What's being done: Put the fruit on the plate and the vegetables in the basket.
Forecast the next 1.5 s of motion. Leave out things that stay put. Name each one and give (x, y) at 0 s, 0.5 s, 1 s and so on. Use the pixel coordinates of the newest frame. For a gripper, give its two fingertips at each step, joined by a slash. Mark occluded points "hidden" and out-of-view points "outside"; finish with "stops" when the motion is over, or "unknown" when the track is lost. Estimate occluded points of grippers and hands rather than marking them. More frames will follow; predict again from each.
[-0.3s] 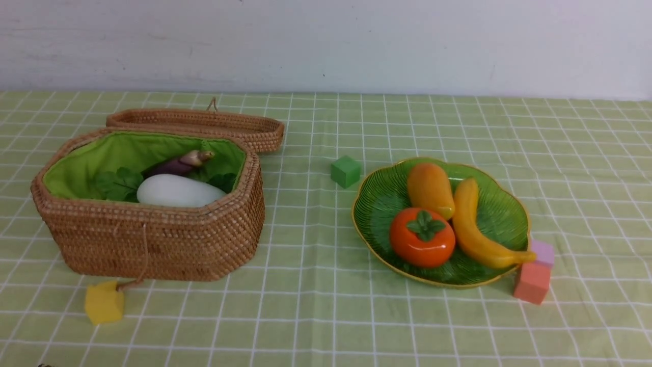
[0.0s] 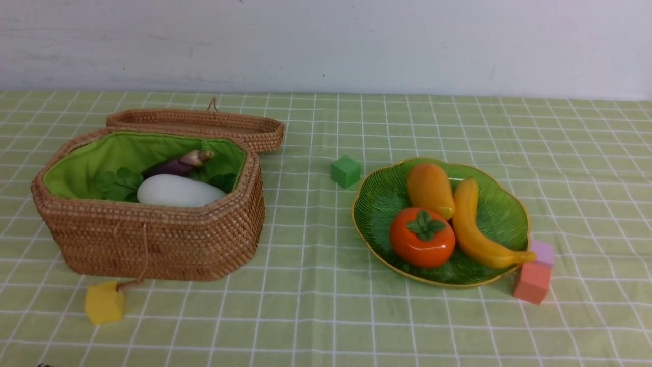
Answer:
robot's left gripper: outside (13, 344)/(13, 344) outside outside

